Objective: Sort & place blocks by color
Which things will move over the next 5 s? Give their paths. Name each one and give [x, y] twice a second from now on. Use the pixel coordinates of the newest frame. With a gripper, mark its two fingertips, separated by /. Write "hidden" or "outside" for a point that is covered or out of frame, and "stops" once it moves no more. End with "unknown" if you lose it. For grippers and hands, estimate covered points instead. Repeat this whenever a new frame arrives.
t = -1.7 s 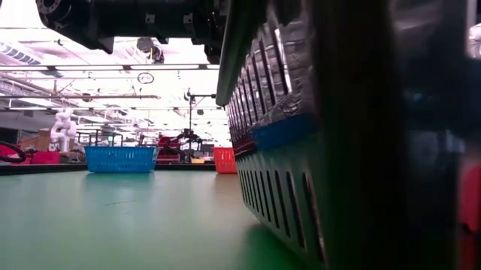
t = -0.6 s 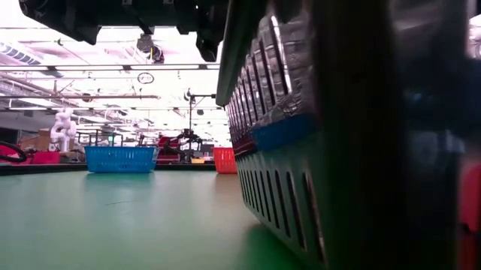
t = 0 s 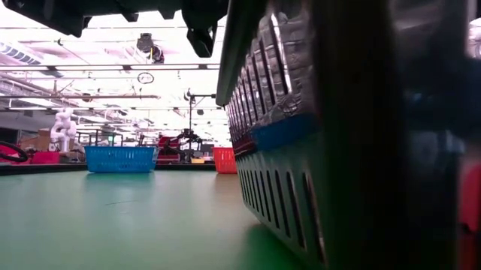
robot's left gripper: outside outside [272, 0]/outside [274, 10]/outside [273, 26]/outside [269, 51]/outside [268, 73]/[277, 36] [254, 107]/[260, 88] [256, 103]/[259, 89] [257, 96]/[261, 72] [252, 105]/[256, 84]
robot's right gripper: outside/[265, 13] outside/[247, 14] outside outside/[214, 2] outside/[217, 13] [359, 37]/[361, 56] outside outside outside [351, 121]/[375, 126] [348, 133]/[354, 128]

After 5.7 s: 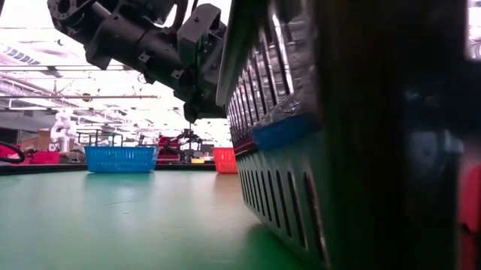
robot's left gripper: [255, 114]/[264, 97] [252, 122]/[261, 109] [247, 130]/[256, 120] [246, 132]/[254, 122] [249, 128]/[257, 118] [272, 72]/[279, 55] [275, 34]/[282, 5] [272, 36]/[281, 12] [269, 40]/[279, 19] [282, 14]/outside [286, 20]/[290, 6]
robot's right gripper: [346, 169]/[369, 177] [347, 165]/[368, 171] [346, 170]/[365, 172] [345, 173]/[355, 172] [345, 164]/[353, 163] [295, 98]/[300, 102] [277, 19]/[276, 31] [253, 4]/[251, 17] [255, 2]/[252, 16] outside/[252, 8] outside/[253, 18]

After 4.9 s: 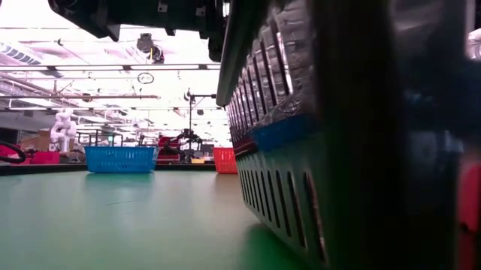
pale wooden block: hidden hidden hidden [232, 137] [227, 140] [223, 142] stops
robot's left gripper: [283, 21]/[290, 1] [283, 44]/[288, 32] [263, 97]/[269, 93] [228, 131]/[236, 128] [224, 132]/[237, 127] [238, 126]/[249, 116] [252, 69]/[251, 49] [216, 30]/outside [169, 44]/[160, 9] [136, 28]/outside [131, 27]/outside
robot's right gripper: outside/[253, 15] [284, 2]/[282, 42] [314, 63]/[319, 95] [307, 85]/[313, 111] [292, 86]/[299, 112] [310, 109]/[312, 130] [328, 160]/[319, 162] [320, 162]/[310, 162] [321, 170]/[312, 166] [318, 194]/[309, 185] [315, 192]/[312, 189]

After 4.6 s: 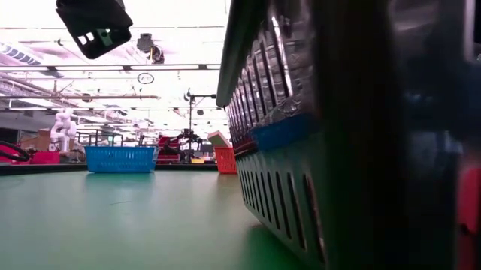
robot's left gripper: [132, 26]/outside [133, 28]/outside [140, 33]/outside outside outside outside outside outside [128, 13]/outside [111, 11]/outside [108, 36]/[105, 23]
robot's right gripper: [317, 194]/[309, 186] [314, 189]/[313, 188] [317, 89]/[315, 100] outside/[471, 20] outside outside outside outside outside outside outside/[404, 40]

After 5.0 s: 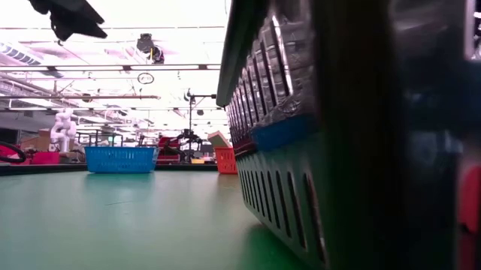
robot's left gripper: [108, 36]/[105, 23] [117, 62]/[116, 52] [132, 70]/[130, 59] [132, 77]/[129, 66] [130, 93]/[134, 87] [128, 102]/[135, 97] stops
robot's right gripper: outside/[404, 40] outside/[392, 24] [421, 29]/[398, 58] [435, 37]/[405, 66] [393, 63]/[380, 77] [367, 85]/[373, 91] stops

